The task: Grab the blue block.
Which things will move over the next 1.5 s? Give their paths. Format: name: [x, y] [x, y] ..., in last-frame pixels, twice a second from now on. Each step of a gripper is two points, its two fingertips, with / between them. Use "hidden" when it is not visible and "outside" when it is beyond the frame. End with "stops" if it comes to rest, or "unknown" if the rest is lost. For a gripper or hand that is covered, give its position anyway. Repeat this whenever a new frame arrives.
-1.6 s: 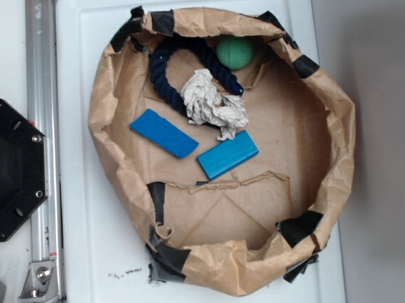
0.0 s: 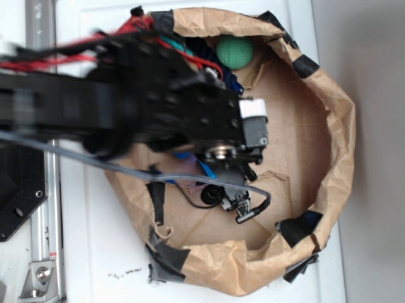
blue wooden block: [227, 155] [240, 157] [244, 160] [263, 143]
crumpled white paper: [214, 105] [239, 95] hidden [228, 87]
robot's right gripper: [209, 135]/[236, 185] [246, 146]/[268, 194] [258, 144]/[266, 187] [272, 134]/[271, 191]

